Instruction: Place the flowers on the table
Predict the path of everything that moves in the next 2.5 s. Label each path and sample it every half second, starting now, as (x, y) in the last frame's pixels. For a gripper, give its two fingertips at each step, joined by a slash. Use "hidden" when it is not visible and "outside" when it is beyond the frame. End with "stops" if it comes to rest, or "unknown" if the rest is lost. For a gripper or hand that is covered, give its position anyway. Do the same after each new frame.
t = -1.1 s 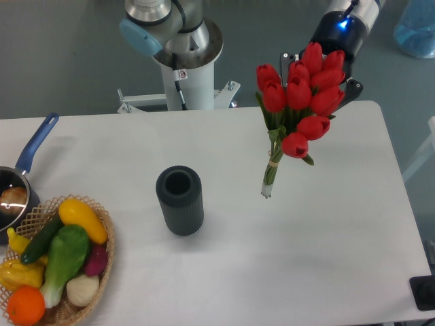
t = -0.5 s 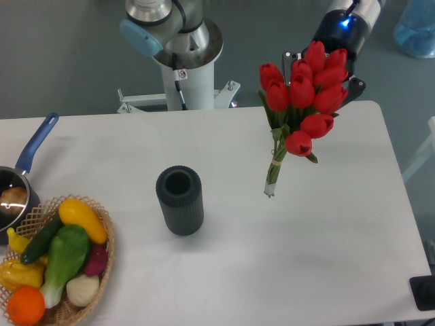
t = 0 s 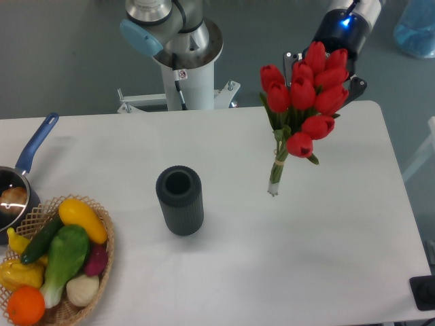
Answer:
red tulip bouquet: (304, 105) (322, 127) (331, 160) (297, 192) (278, 208) (270, 209)
gripper: (306, 126)/(289, 119) (333, 137)/(317, 133) (353, 143)/(339, 141) (311, 186)/(300, 181) (291, 204)/(280, 197) (292, 210)/(273, 198)

